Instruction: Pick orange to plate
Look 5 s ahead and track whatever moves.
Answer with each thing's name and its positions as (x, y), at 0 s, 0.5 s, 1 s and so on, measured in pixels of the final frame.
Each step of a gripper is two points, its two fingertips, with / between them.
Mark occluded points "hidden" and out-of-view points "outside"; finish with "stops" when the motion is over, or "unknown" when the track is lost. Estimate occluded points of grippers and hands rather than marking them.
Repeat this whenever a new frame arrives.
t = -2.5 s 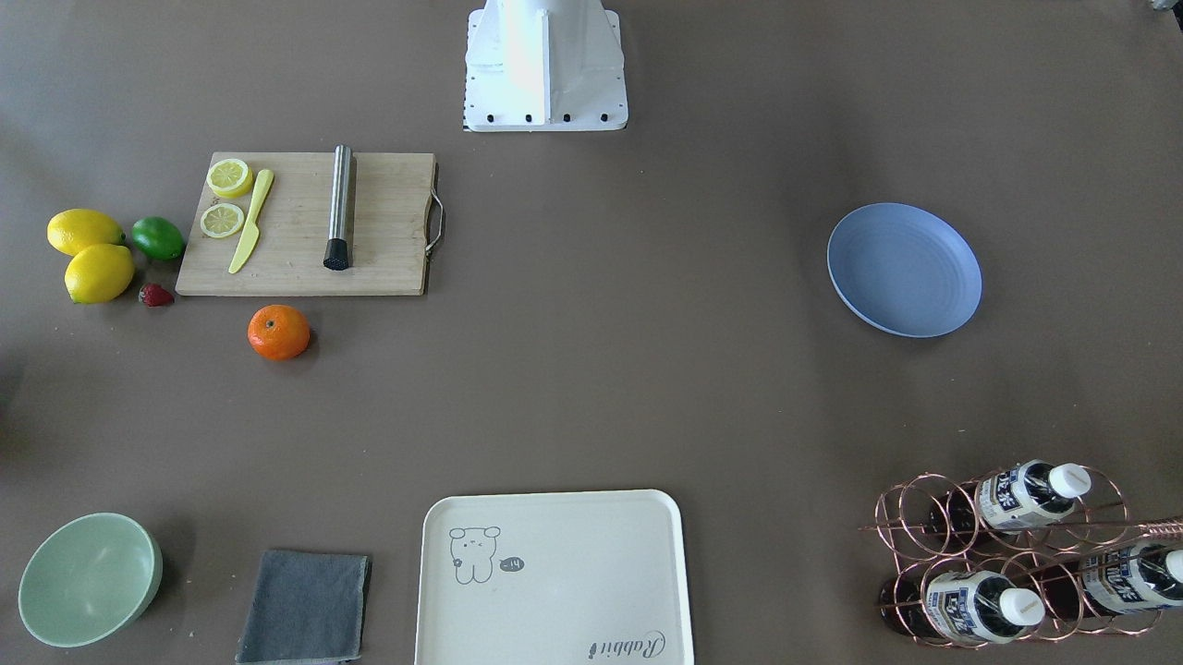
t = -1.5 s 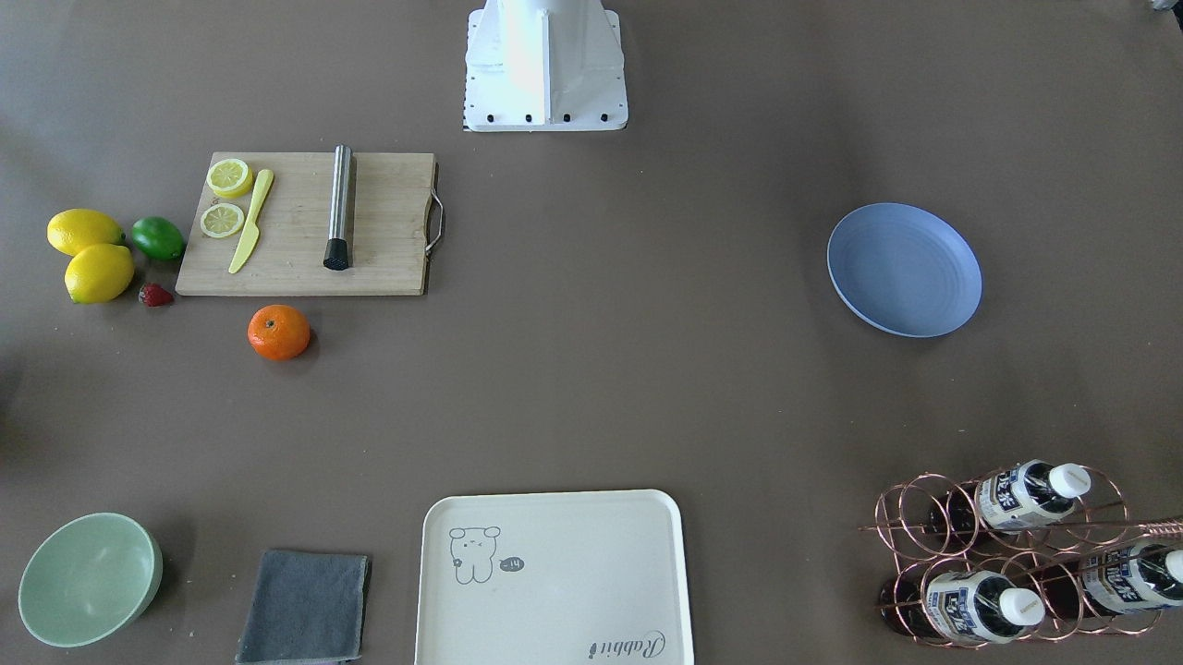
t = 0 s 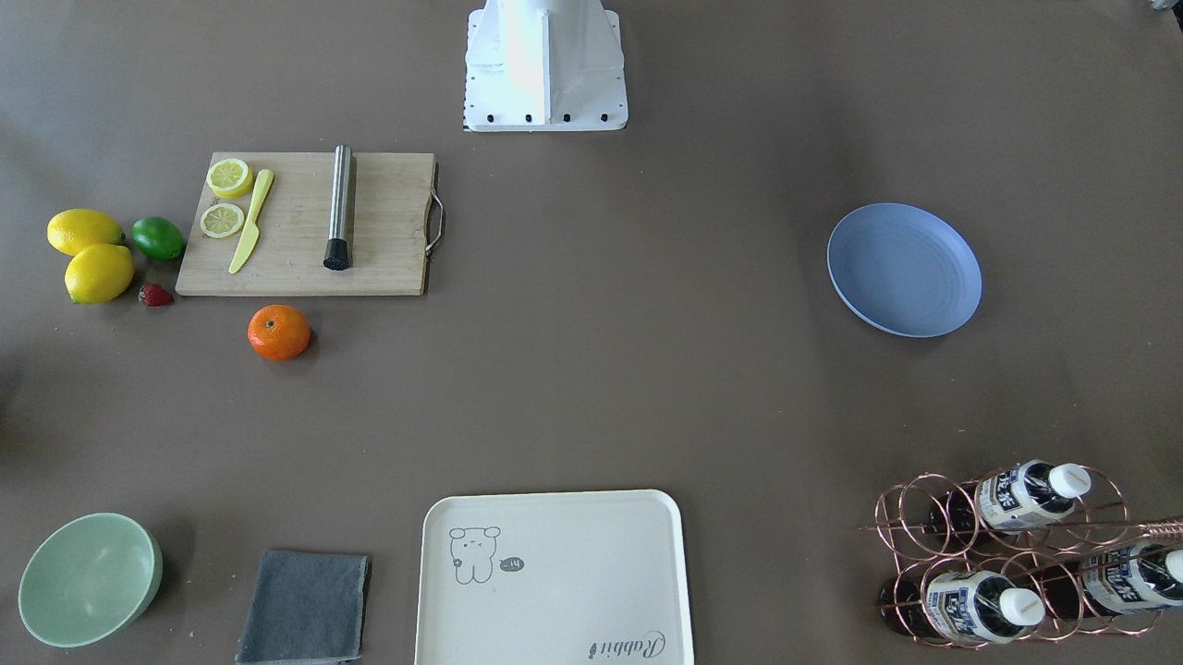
blue plate: (904, 270) (904, 270) (904, 270) (904, 270) (904, 270) (904, 270) (904, 270) (904, 270) (903, 270) (876, 275) (780, 269)
robot's left gripper: outside outside outside outside outside/(1151, 222) (1114, 252)/(1053, 236) (1059, 276)/(1003, 264) (1010, 292)/(959, 280) (983, 297)/(952, 290) (955, 286)/(949, 285) (866, 273)/(863, 272)

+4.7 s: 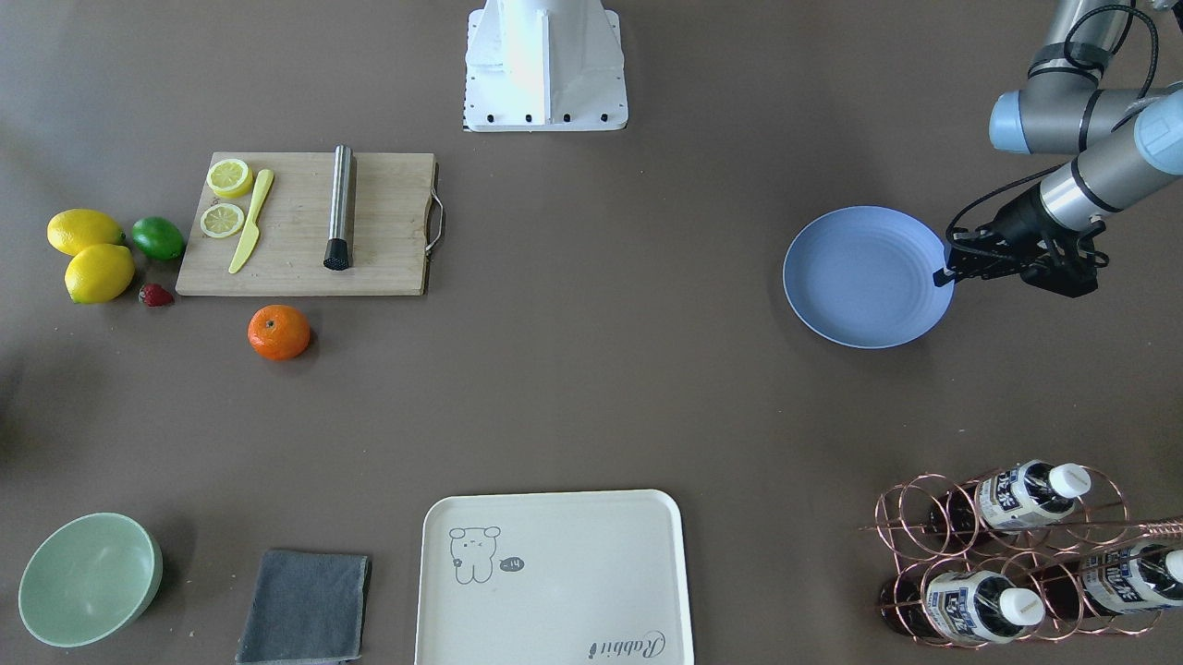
blue plate: (867, 277) (734, 265) (610, 253) (586, 250) (561, 248) (538, 246) stops
orange: (277, 332) (277, 332) (277, 332) (279, 332) (280, 332) (282, 332) (302, 327) (322, 322) (414, 283) (505, 242) (527, 235)
robot's left gripper: (942, 283)/(937, 282) (812, 266)/(809, 265) (680, 253)/(678, 252) (622, 247)/(619, 247) (613, 244)/(610, 244) (613, 247)/(610, 247) (622, 249)/(605, 247) (638, 251)/(600, 245) (727, 278)/(685, 271) (772, 290)/(728, 283) (783, 288)/(740, 282)
robot's right gripper: outside (24, 266)/outside (192, 297)/(121, 312) (270, 299)/(202, 315) (295, 311)/(228, 327) (312, 325)/(246, 339) (311, 330)/(246, 344) (319, 327)/(265, 339) (443, 287)/(390, 298) (547, 230)/(497, 240) (552, 236)/(504, 244)

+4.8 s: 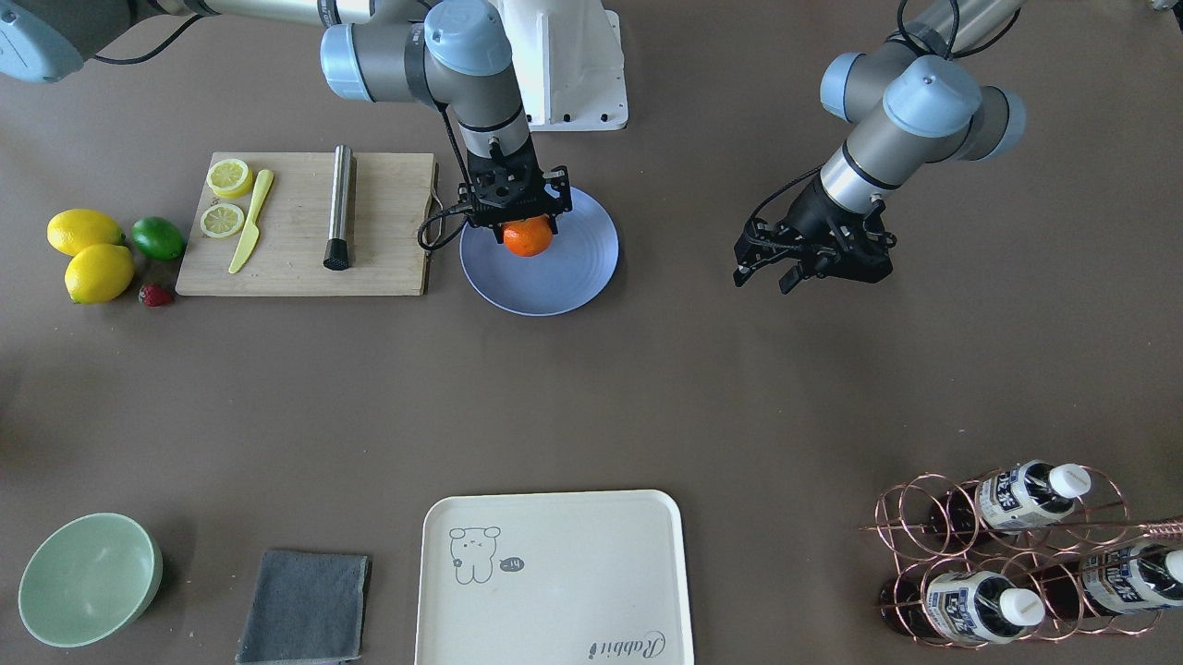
robot's left gripper: (779, 289)/(736, 282) (785, 288)/(743, 281) (788, 289)/(744, 282) (826, 287)/(782, 281) (999, 252)/(953, 240) outside/(1162, 195) outside outside outside outside outside
robot's right gripper: (552, 232)/(504, 240) (553, 239)/(505, 246) (559, 237)/(505, 246) (516, 277)/(450, 285) (216, 324)/(137, 346) outside outside outside outside outside outside

